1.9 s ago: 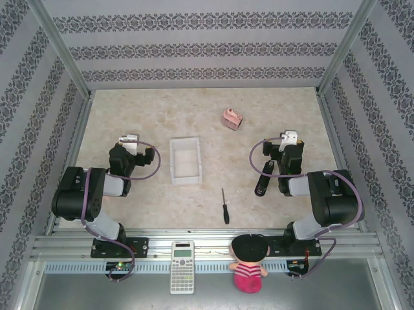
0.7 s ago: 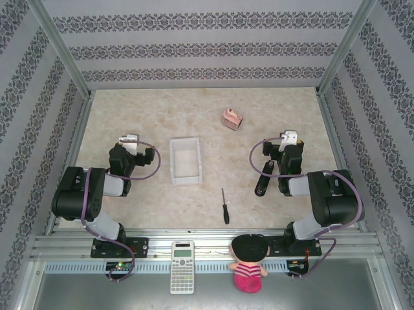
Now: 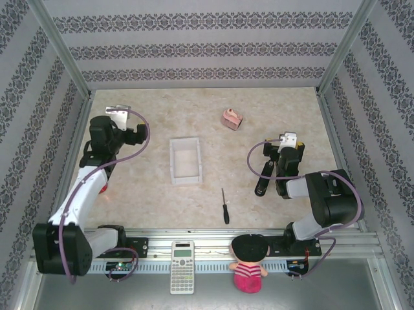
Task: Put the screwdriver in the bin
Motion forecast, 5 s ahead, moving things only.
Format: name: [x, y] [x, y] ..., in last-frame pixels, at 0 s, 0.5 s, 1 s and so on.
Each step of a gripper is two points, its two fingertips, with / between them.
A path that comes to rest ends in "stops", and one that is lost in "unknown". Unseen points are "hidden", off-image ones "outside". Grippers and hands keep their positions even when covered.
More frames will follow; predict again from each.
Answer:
left gripper: [111, 128]/[142, 127] [117, 131]/[139, 129] [124, 139]/[140, 133] [130, 146]/[141, 137] [134, 150]/[143, 139] [134, 153]/[144, 143] [135, 156]/[144, 145] [135, 156]/[145, 145] [136, 156]/[146, 145] [137, 157]/[147, 146] [137, 167]/[149, 156]
right gripper: [267, 143]/[301, 144] [277, 115]/[315, 121] [252, 151]/[283, 153] [227, 187]/[250, 185] [216, 210]/[236, 207] [217, 216]/[234, 213] [220, 216]/[231, 215] [223, 216]/[229, 214] [223, 215]/[228, 214] [227, 208]/[232, 207] [225, 190]/[230, 189]

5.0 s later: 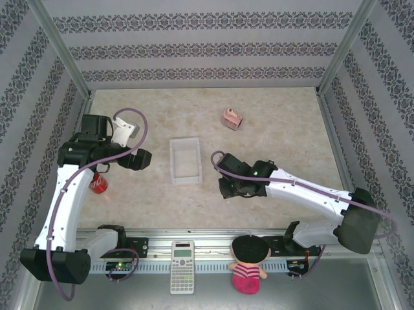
left gripper: [137, 167]/[149, 156] [135, 183]/[148, 172] [133, 183]/[146, 172] [133, 183]/[146, 172] [133, 182]/[146, 171] [134, 181]/[146, 170] [134, 179]/[147, 168] [136, 175]/[148, 164] [141, 167]/[152, 156] [141, 160]/[155, 150] [133, 157]/[153, 150]
right gripper: [225, 191]/[230, 189] [199, 175]/[204, 173] [184, 170]/[189, 168] [182, 170]/[188, 168] [181, 170]/[188, 167] [180, 170]/[189, 165] [178, 165]/[191, 159] [180, 160]/[194, 154] [209, 150]/[221, 140] [244, 139]/[263, 132] [260, 139]/[286, 136]

